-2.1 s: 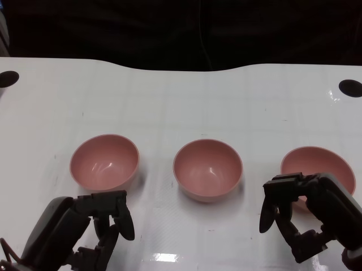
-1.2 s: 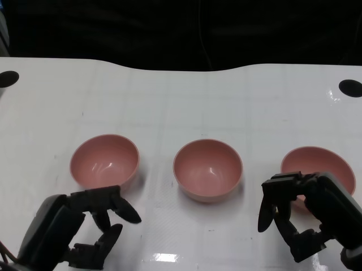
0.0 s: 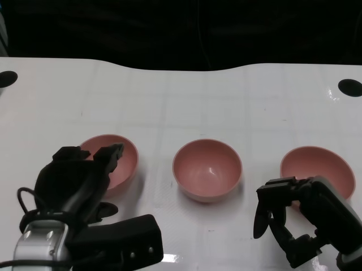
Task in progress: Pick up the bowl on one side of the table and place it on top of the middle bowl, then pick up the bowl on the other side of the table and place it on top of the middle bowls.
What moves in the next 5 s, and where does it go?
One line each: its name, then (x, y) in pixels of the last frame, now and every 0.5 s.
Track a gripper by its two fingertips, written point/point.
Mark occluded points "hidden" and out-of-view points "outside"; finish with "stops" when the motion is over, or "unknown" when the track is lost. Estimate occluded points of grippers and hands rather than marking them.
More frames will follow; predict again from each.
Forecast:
pink bowl: (105, 164) (97, 166) (110, 151) (129, 133) (155, 132) (187, 142) (201, 156) (214, 163) (208, 163) stops
left gripper: (117, 209)/(122, 145) (112, 207)/(118, 169) (125, 191)/(127, 163) (142, 173)/(139, 150) (164, 171)/(161, 149) (189, 180)/(190, 155) (198, 193)/(207, 165) (204, 200)/(228, 162) (206, 208)/(230, 145) (190, 209)/(211, 140) (163, 212)/(183, 168)

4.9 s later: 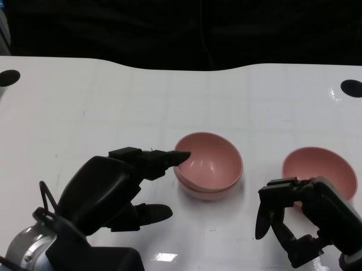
pink bowl: (318, 179) (318, 179) (318, 179) (318, 179) (318, 179) (318, 179) (323, 181) (324, 170) (303, 147) (273, 135) (243, 133)
left gripper: (171, 212)/(190, 154) (130, 213)/(156, 224) (127, 214)/(150, 226) (124, 215)/(144, 228) (121, 216)/(139, 230) (124, 215)/(141, 228) (125, 215)/(142, 229) (126, 215)/(143, 229) (128, 215)/(145, 228) stops
right gripper: (273, 220)/(257, 238) (274, 218)/(259, 237) (284, 221)/(266, 212) (294, 224)/(274, 187) (304, 226)/(282, 162) (307, 225)/(288, 170) (314, 222)/(298, 181) (310, 207)/(294, 179) (291, 187)/(279, 169) (267, 178)/(259, 168) (236, 176)/(230, 166)

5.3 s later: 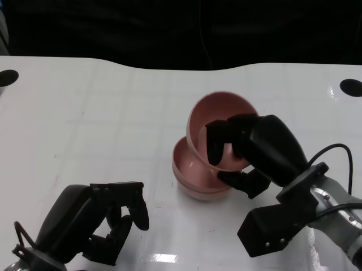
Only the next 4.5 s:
pink bowl: (208, 163) (204, 160) stops
pink bowl: (224, 132) (204, 150) (197, 158) (200, 158) (202, 157) (202, 155) stops
right gripper: (218, 175)/(213, 164) (207, 181)/(190, 164) (209, 191)/(186, 164) (220, 202)/(193, 163) (229, 213)/(200, 165) (231, 220)/(201, 173) (232, 219)/(202, 171) (238, 216)/(211, 173) (256, 220)/(234, 201) (274, 224)/(256, 229)

